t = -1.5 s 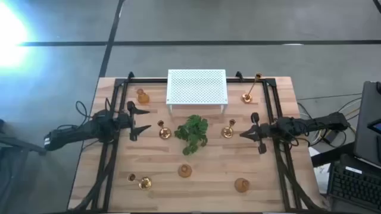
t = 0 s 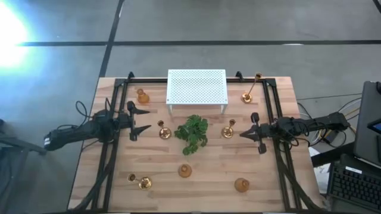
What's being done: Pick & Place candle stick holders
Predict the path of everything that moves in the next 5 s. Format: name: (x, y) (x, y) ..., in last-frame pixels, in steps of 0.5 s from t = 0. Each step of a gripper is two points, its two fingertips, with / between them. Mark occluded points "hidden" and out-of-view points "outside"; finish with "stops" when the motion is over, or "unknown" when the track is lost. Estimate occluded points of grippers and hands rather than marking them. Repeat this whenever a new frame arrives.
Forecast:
robot's right gripper: (240, 135)/(240, 135) (242, 127)/(242, 127) (253, 104)/(253, 104) (245, 102)/(245, 102) (251, 99)/(251, 99) (251, 102)/(251, 102) (253, 99)/(254, 99) (255, 97)/(256, 97) (256, 95)/(264, 93) (253, 91)/(260, 89) (249, 89)/(255, 87)

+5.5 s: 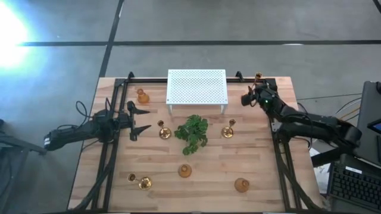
tall brass candlestick holder: (250, 90) (250, 90) (250, 86) (250, 79) (251, 72) (244, 66) (232, 61) (223, 58) (216, 59) (218, 57) (219, 61)
robot's right gripper: (248, 86)/(253, 84) (250, 84)/(252, 83) (251, 84)/(251, 84) (248, 81)/(248, 81) (249, 68)/(249, 68) (243, 62)/(243, 62) (228, 57)/(228, 57) (220, 55)/(220, 55) (214, 56)/(214, 55) (215, 53)/(215, 53) (216, 57)/(216, 57)

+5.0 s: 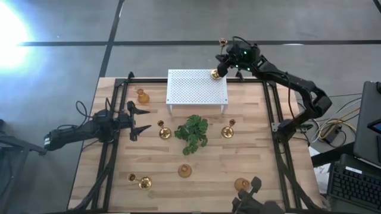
robot's right gripper: (216, 57)/(216, 57) (216, 59)/(217, 59) (216, 59)/(217, 59) (216, 60)/(217, 59) (214, 62)/(219, 56) (215, 61)/(221, 54) (228, 65)/(235, 57) (240, 81)/(246, 73) (244, 112)/(245, 105) (241, 127)/(242, 121) (236, 131)/(238, 124)

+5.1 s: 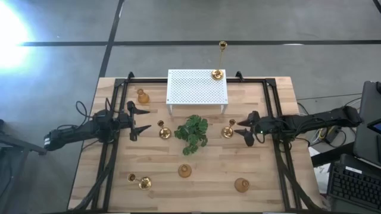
short brass candlestick holder: (228, 130) (228, 130) (228, 130) (228, 129) (228, 129) (230, 126) (230, 117) (224, 107) (215, 96) (207, 86) (205, 79)
robot's right gripper: (234, 131)/(237, 124) (230, 130)/(233, 124) (227, 128)/(228, 125) (227, 126)/(227, 126) (227, 126)/(227, 126) (229, 123)/(229, 123) (229, 114)/(229, 113) (224, 102)/(224, 102) (213, 92)/(213, 92) (205, 82)/(205, 82) (205, 76)/(205, 76)

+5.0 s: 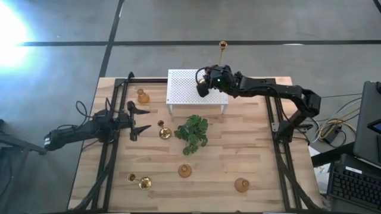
robot's right gripper: (205, 76)/(205, 76) (205, 71)/(205, 71) (207, 69)/(207, 69) (204, 71)/(204, 71) (204, 70)/(204, 70) (203, 71)/(204, 70) (204, 70)/(204, 70) (202, 71)/(205, 69) (200, 72)/(207, 68) (201, 75)/(209, 69) (203, 78)/(211, 72)

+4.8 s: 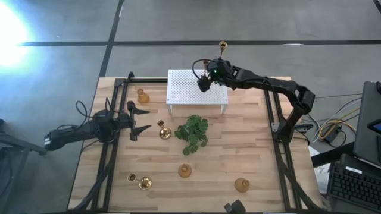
robot's right gripper: (202, 77)/(211, 70) (205, 83)/(212, 77) (208, 99)/(214, 91) (218, 117)/(221, 108) (236, 128)/(238, 120) (252, 152)/(252, 145) (261, 170)/(262, 165) (253, 191)/(255, 186) (246, 192)/(248, 184) (242, 191)/(247, 180) (239, 188)/(244, 178)

